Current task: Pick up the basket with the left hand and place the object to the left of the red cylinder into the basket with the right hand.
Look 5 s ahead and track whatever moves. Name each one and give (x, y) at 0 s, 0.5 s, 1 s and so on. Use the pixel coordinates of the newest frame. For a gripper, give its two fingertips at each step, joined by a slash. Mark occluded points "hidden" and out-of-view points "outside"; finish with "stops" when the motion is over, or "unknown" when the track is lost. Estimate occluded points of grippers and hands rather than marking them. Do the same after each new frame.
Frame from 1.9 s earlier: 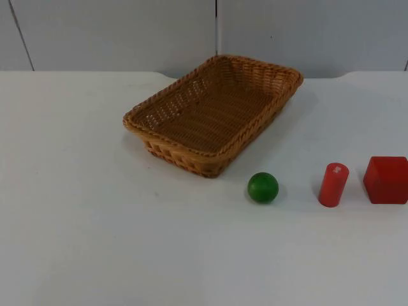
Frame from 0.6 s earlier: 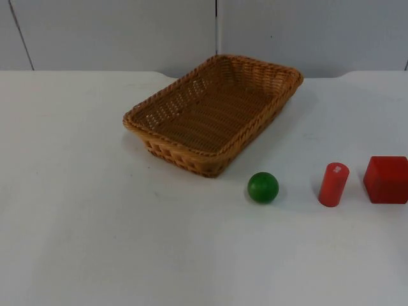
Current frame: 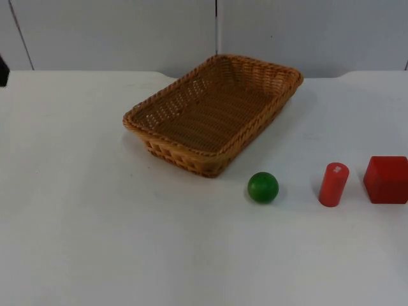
brown wicker basket: (212, 115) (212, 115) (212, 115) (212, 115) (208, 96) (187, 39) (156, 49) (80, 109) (61, 131) (57, 134) (58, 135)
left gripper: (0, 80)/(4, 86) (73, 71)/(123, 79) (121, 88)/(170, 96) (145, 116)/(167, 121) (143, 101)/(157, 105) (119, 33)/(133, 37) (83, 44)/(97, 48) (0, 119)/(13, 120) outside outside outside

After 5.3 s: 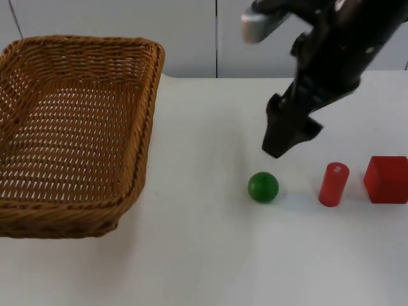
green ball: (263, 187) (263, 187) (265, 185) (292, 104) (296, 54) (210, 45) (96, 64) (106, 100) (118, 103) stops
right gripper: (272, 157)/(282, 131) (256, 205)/(267, 175) (264, 201)/(268, 177) (291, 124)/(294, 97) (296, 75)/(298, 48) (206, 65)/(214, 41) (87, 84)/(104, 63) (82, 50)/(103, 36) outside outside outside

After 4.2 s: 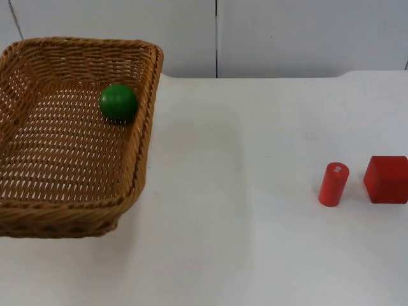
brown wicker basket: (59, 138) (59, 138) (58, 137) (61, 131) (136, 166) (169, 164) (168, 168) stops
green ball: (118, 103) (117, 102) (116, 102) (119, 96) (187, 141) (211, 143) stops
left gripper: outside outside outside outside (64, 193)/(81, 194) (103, 188)/(119, 189) (73, 175)/(120, 170) (54, 166)/(121, 159) outside outside outside

